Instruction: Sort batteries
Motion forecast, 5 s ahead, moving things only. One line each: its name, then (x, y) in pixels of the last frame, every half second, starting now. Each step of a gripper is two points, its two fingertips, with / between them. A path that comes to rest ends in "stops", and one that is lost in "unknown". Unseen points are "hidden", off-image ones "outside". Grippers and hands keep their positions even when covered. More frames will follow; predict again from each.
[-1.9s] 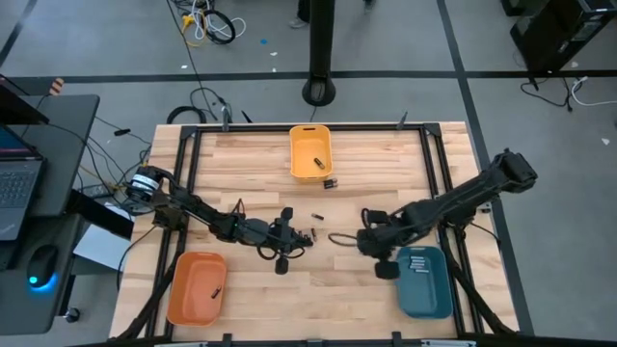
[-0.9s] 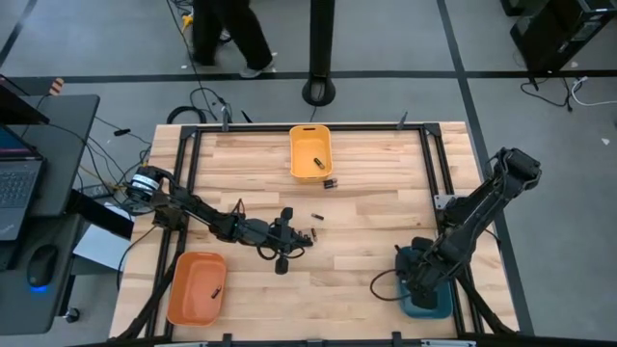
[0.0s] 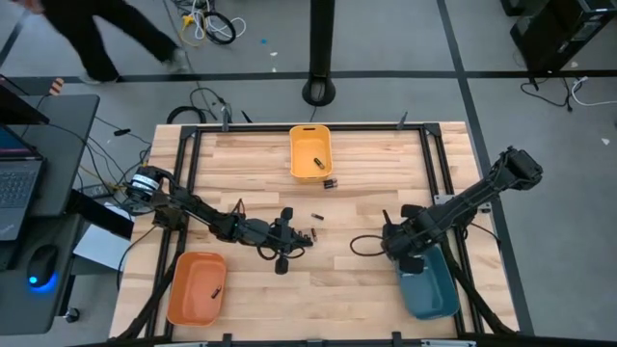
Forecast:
teal bin: (427, 282) (428, 284) (430, 293) (432, 301) stops
robot's left gripper: (312, 244)/(312, 244) (312, 244)/(312, 244) (312, 244)/(312, 245) (311, 245)/(311, 245) (300, 231)/(300, 231) (294, 216)/(294, 216) (294, 210)/(294, 210) stops
robot's right gripper: (406, 245)/(406, 242) (409, 237)/(409, 236) (423, 253)/(423, 253) (420, 266)/(421, 265) (412, 256)/(413, 252) (416, 250)/(417, 247) (422, 239)/(423, 238) (427, 230)/(427, 229) (433, 229)/(433, 229) (441, 233)/(441, 233) (437, 236)/(437, 236)

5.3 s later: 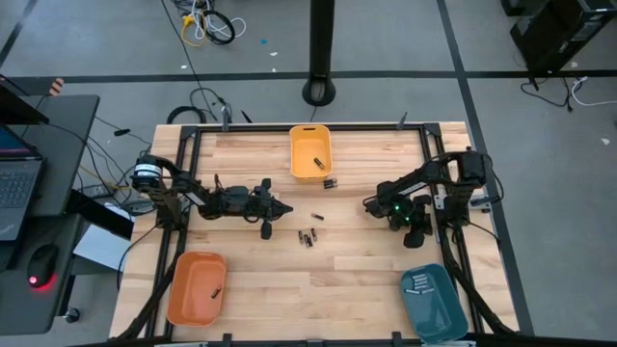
robot's right gripper: (431, 236)/(431, 236) (439, 238)/(440, 237) (434, 233)/(434, 233) (437, 236)/(437, 236) (439, 244)/(439, 244) (430, 240)/(430, 240) (424, 233)/(424, 232) (402, 227)/(406, 225) (388, 230)/(394, 227) (387, 225)/(388, 224) (381, 223)/(382, 222)

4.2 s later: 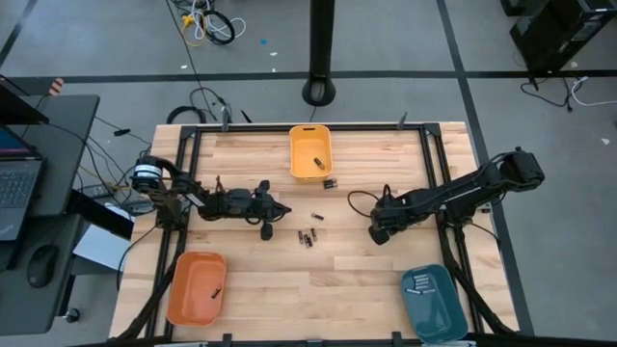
teal bin: (433, 303) (433, 303) (433, 303) (433, 303) (432, 301) (427, 295) (419, 287) (419, 287) (421, 288) (426, 291) (426, 291)
robot's right gripper: (388, 227)/(389, 226) (386, 225)/(387, 224) (381, 227)/(382, 226) (403, 270)/(403, 268) (421, 286)/(421, 284) (412, 268)/(413, 266) (410, 270)/(411, 265) (390, 281)/(392, 273) (388, 287)/(388, 285) (392, 289)/(392, 288) (383, 260)/(383, 259)

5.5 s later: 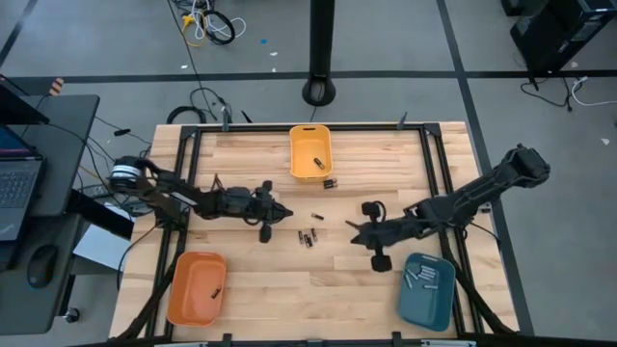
robot's left gripper: (293, 214)/(293, 214) (292, 214)/(292, 214) (292, 214)/(292, 215) (289, 228)/(289, 228) (284, 226)/(284, 226) (286, 222)/(286, 222) stops
robot's right gripper: (352, 243)/(352, 242) (339, 224)/(339, 224) (323, 220)/(325, 213) (316, 222)/(319, 212) (316, 216)/(320, 206) (318, 210)/(321, 201) (320, 216)/(322, 207) (318, 224)/(320, 215) (317, 227)/(319, 218) stops

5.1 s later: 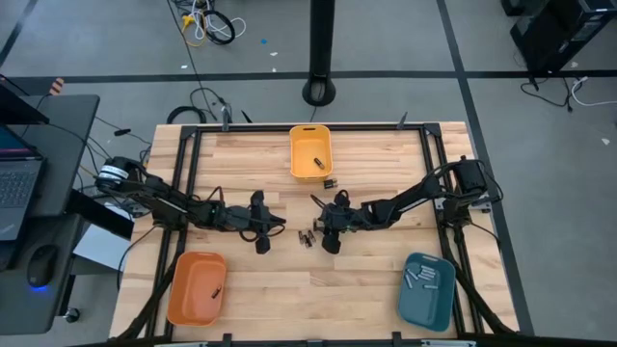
robot's right gripper: (315, 228)/(318, 220) (315, 223)/(319, 216) (316, 217)/(321, 210) (316, 220)/(321, 213) (311, 223)/(316, 216) (323, 224)/(322, 214) (330, 235)/(327, 226) (326, 233)/(325, 224) (322, 241)/(323, 230) (322, 243)/(323, 234) (327, 238)/(328, 232)

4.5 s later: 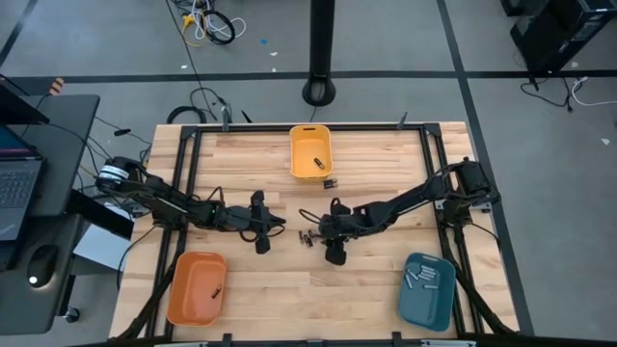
black battery: (316, 235) (318, 233) (320, 231) (317, 227) (309, 225) (307, 227) (308, 227) (301, 229) hidden hidden hidden
robot's left gripper: (286, 222)/(286, 222) (286, 222)/(286, 222) (288, 220)/(288, 221) (293, 219)/(294, 225) (304, 220)/(306, 233) (307, 225)/(307, 232) (307, 227)/(307, 230) (299, 224)/(299, 226) (264, 246)/(264, 248) (213, 286)/(214, 288) (196, 283)/(198, 287)
robot's right gripper: (322, 243)/(323, 234) (327, 238)/(328, 232) (328, 236)/(328, 234) (324, 229)/(324, 227) (313, 227)/(313, 225) (312, 228)/(312, 226) (312, 229)/(312, 226) (320, 222)/(320, 212) (330, 222)/(331, 212) stops

